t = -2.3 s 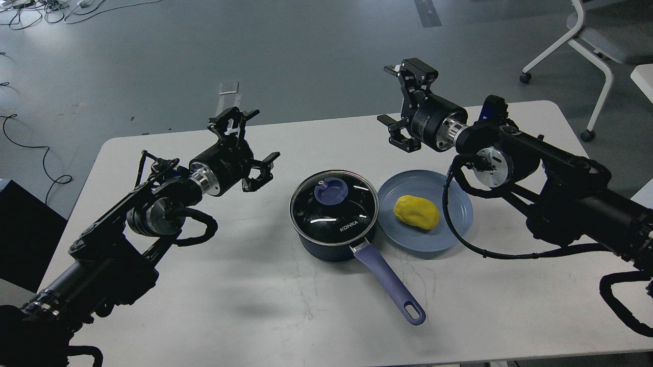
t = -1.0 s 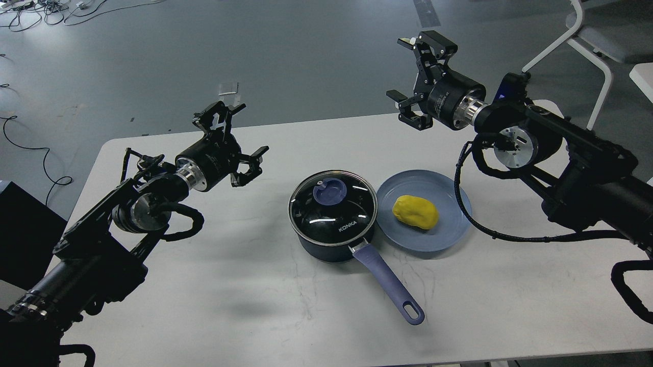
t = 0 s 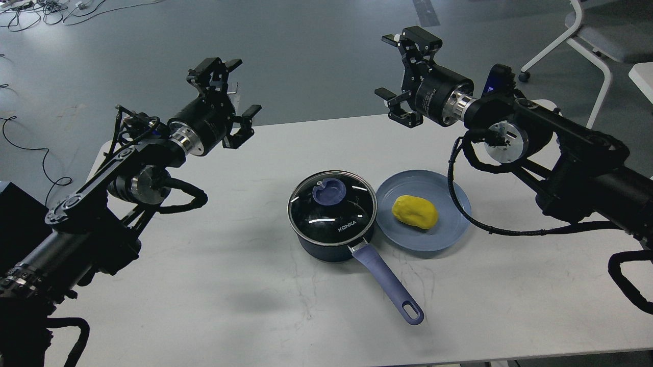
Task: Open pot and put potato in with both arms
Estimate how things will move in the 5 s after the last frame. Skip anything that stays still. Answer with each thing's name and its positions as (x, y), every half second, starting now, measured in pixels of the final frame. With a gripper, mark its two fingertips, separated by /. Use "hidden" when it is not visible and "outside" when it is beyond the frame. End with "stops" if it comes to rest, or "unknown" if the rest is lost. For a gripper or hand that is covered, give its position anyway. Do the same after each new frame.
glass lid with blue knob: (334, 207) (334, 207) (334, 207) (334, 207) (334, 207) (334, 207) (334, 207) (336, 207) (338, 196) (315, 177) (274, 175)
robot's left gripper: (238, 58)/(258, 100) outside/(222, 5) (336, 167)/(308, 131) (369, 188)/(344, 149) (361, 214)/(338, 179) (356, 212)/(333, 178) (350, 209)/(332, 185) (346, 209)/(340, 200) (347, 193)/(339, 185) (324, 166)/(316, 160) (271, 155)/(263, 150)
robot's right gripper: (382, 37)/(374, 87) (411, 46)/(401, 93) (441, 41)/(430, 88) (456, 64)/(441, 108) (463, 65)/(447, 109) (464, 66)/(448, 110) (465, 68)/(449, 112) (469, 72)/(453, 115) (472, 72)/(455, 115) (472, 69)/(456, 112) (471, 66)/(454, 109)

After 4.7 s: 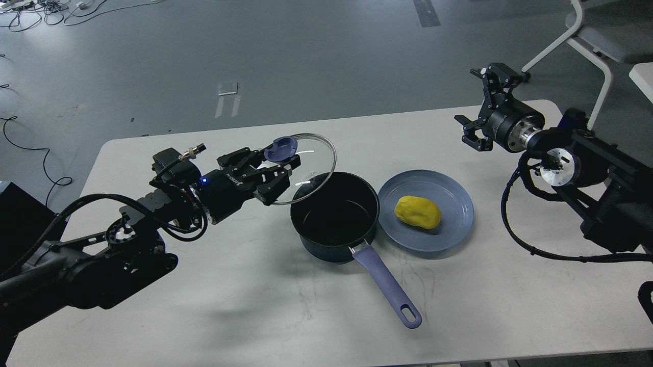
glass lid with blue knob: (298, 169) (261, 188) (231, 217) (232, 226) stops
yellow potato: (416, 211) (416, 211) (416, 211) (416, 211) (416, 211) (416, 211) (416, 211) (416, 211) (416, 211) (408, 204) (379, 181)
robot's left gripper: (300, 158)/(292, 153) (261, 170)/(252, 166) (235, 209)/(227, 205) (243, 222)/(223, 214) (240, 213)/(211, 207) (194, 107)/(172, 122) (193, 30)/(207, 74) (235, 75)/(252, 118) (230, 78)/(248, 120) (226, 76)/(244, 118) (221, 85)/(240, 126)
robot's right gripper: (471, 69)/(455, 112) (470, 67)/(454, 110) (468, 69)/(453, 112) (469, 71)/(453, 114) (471, 71)/(455, 114) (463, 71)/(449, 114) (414, 79)/(423, 114) (395, 171)/(422, 172) (406, 207)/(426, 187) (416, 218)/(431, 201) (418, 210)/(427, 200)

